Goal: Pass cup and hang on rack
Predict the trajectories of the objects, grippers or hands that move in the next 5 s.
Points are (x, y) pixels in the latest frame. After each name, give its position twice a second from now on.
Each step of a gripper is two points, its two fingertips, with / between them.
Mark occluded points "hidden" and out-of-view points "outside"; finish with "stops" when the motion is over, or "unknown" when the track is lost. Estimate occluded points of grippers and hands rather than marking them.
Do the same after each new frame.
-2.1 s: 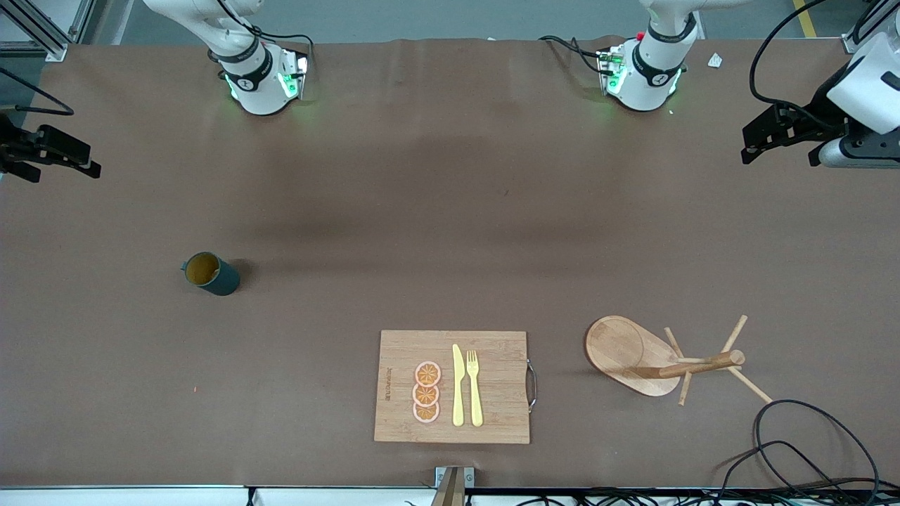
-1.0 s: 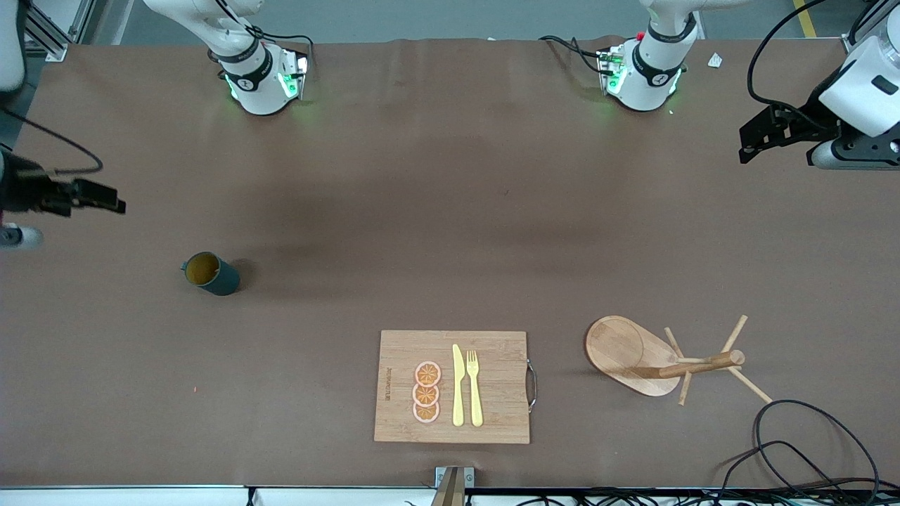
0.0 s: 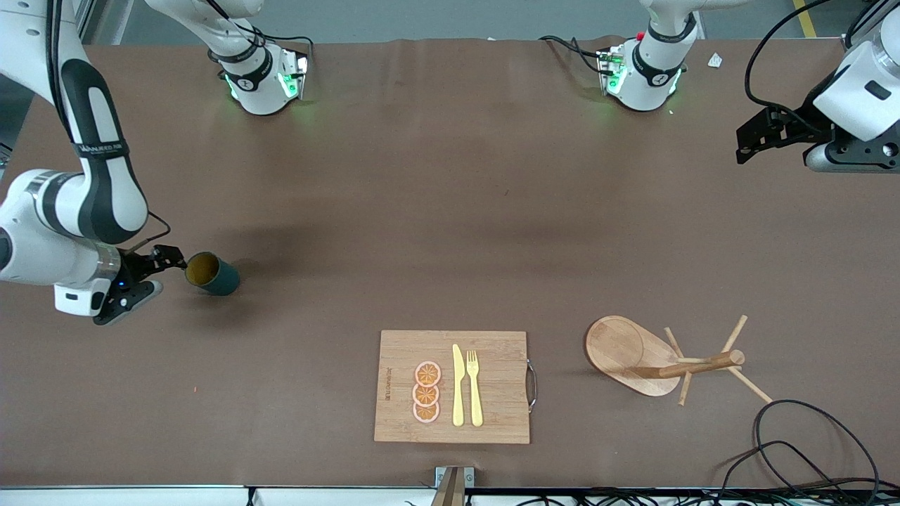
dark teal cup: (211, 273) (211, 273) (235, 265) (267, 254) (326, 239) (406, 219) (433, 220) (449, 225) (460, 229) stops
robot's left gripper: (740, 159)/(801, 161) (740, 159)/(801, 161) (740, 160)/(801, 161) (740, 160)/(801, 161) (740, 160)/(802, 162) (740, 161)/(802, 163) (740, 161)/(802, 163) (741, 162)/(802, 164) (743, 163)/(804, 164) (739, 165)/(800, 167) (714, 165)/(774, 166)
robot's right gripper: (148, 287)/(181, 264) (174, 288)/(202, 268) (194, 278)/(199, 274) (222, 263)/(223, 263) (319, 235)/(321, 235) (391, 217)/(392, 217) (429, 218)/(431, 218) (445, 222)/(447, 222) (439, 224)/(456, 224) (403, 225)/(443, 223) (219, 252)/(268, 250)

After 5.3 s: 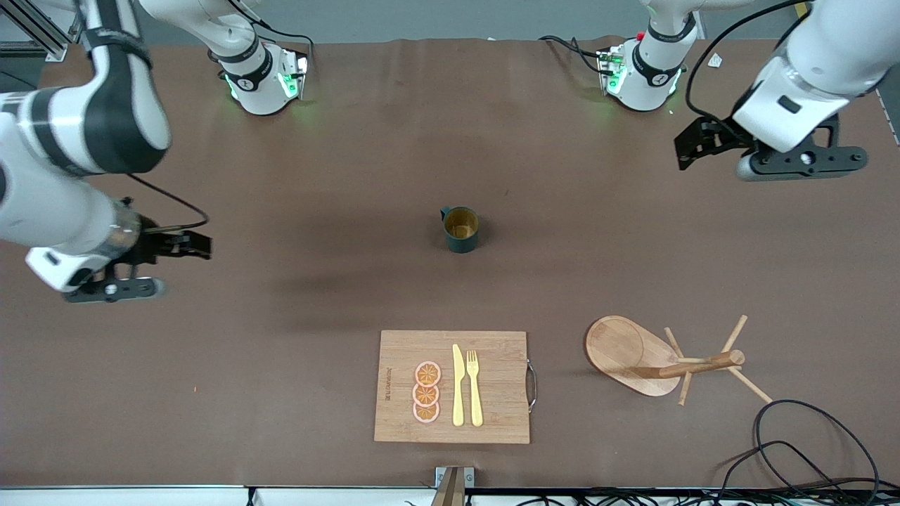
dark teal cup: (460, 229) (460, 229) (460, 229) (460, 229) (460, 229) (460, 229) (460, 229) (460, 229) (460, 229) (457, 235) (494, 246)
robot's left gripper: (683, 165)/(742, 163) (591, 169)/(643, 157) (500, 165)/(545, 146) (446, 168)/(479, 143) (433, 187)/(463, 166) (436, 206)/(463, 188) (435, 217)/(460, 199) (438, 220)/(459, 205) (445, 221)/(456, 213) (446, 224)/(453, 219) (453, 235)/(459, 229)
robot's right gripper: (158, 258)/(208, 254) (91, 247)/(140, 248) (57, 237)/(109, 238) (50, 226)/(102, 227) (43, 215)/(96, 217) (50, 199)/(103, 201) (18, 159)/(76, 161) (28, 155)/(85, 156) stops

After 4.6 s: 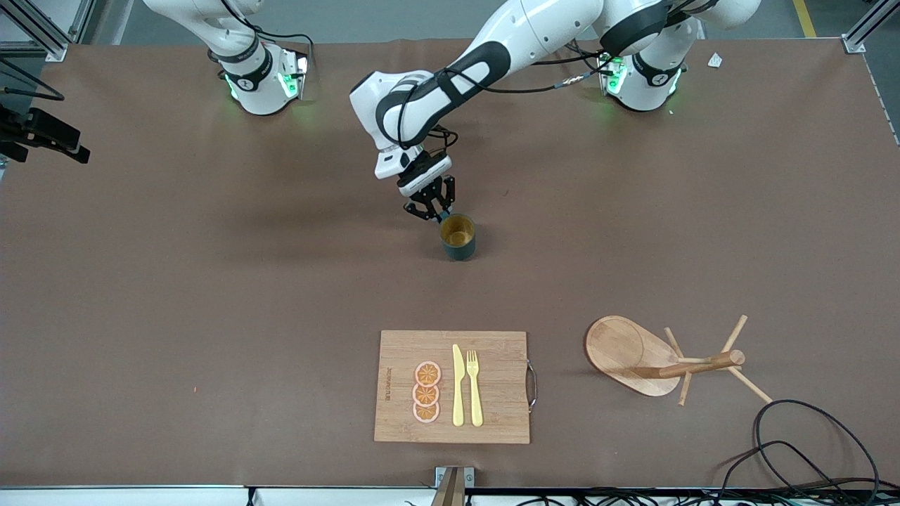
dark teal cup: (457, 236) (500, 247) (562, 268) (620, 296) (653, 314) (663, 327) (661, 338) (658, 349) (666, 355) (673, 361) (683, 363)
robot's left gripper: (444, 226)/(451, 221) (460, 236)/(467, 229) (548, 253)/(554, 244) (609, 286)/(612, 275) (669, 307)/(669, 296) (662, 321)/(661, 309) (673, 343)/(670, 331) (673, 348)/(670, 336) (680, 356)/(677, 344) (689, 360)/(686, 348) (699, 363)/(695, 351)

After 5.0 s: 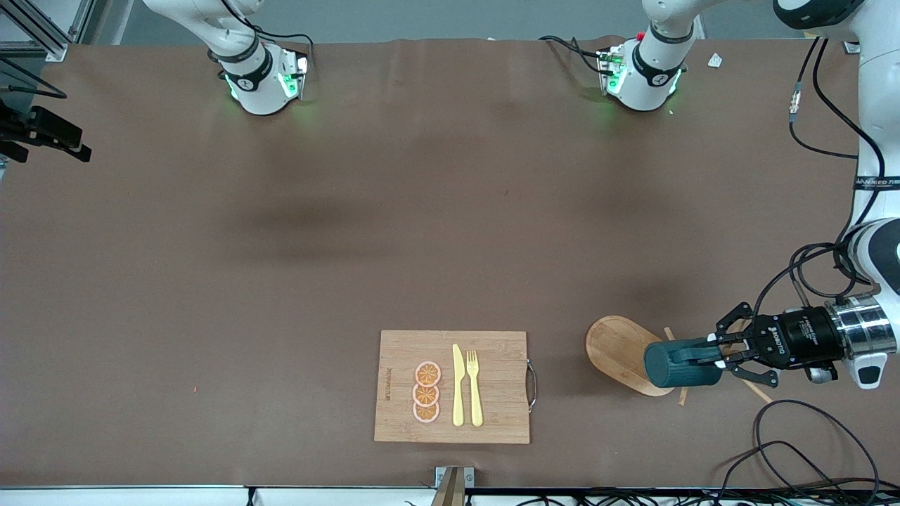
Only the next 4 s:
robot's left gripper: (699, 363)/(695, 351) (702, 366)/(697, 349) (724, 384)/(705, 332) (758, 366)/(733, 310) (720, 309)/(739, 272) (749, 255)/(800, 239) (728, 182)/(787, 171) (739, 156)/(798, 151) (750, 160)/(808, 154)

